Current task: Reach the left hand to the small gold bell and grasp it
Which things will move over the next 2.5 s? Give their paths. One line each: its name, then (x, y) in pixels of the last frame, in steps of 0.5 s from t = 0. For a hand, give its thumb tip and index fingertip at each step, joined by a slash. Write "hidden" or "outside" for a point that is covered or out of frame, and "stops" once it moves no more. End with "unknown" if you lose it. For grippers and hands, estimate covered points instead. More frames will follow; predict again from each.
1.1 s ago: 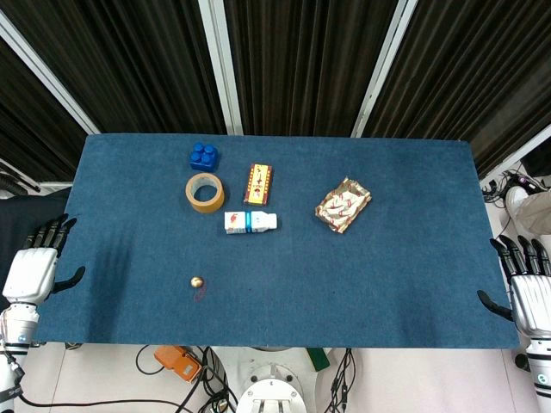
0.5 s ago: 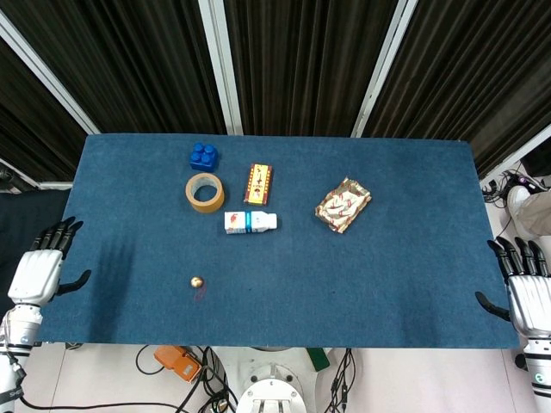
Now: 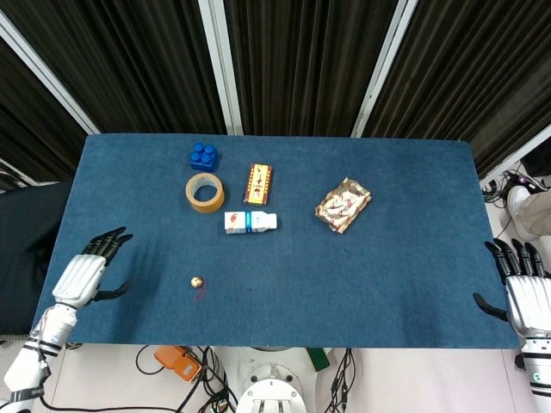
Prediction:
left hand: (129, 283)/(133, 236) (167, 286)/(175, 250) (176, 291)/(183, 259) (186, 295)/(191, 270) (192, 291)/(195, 275) (195, 291)/(198, 278)

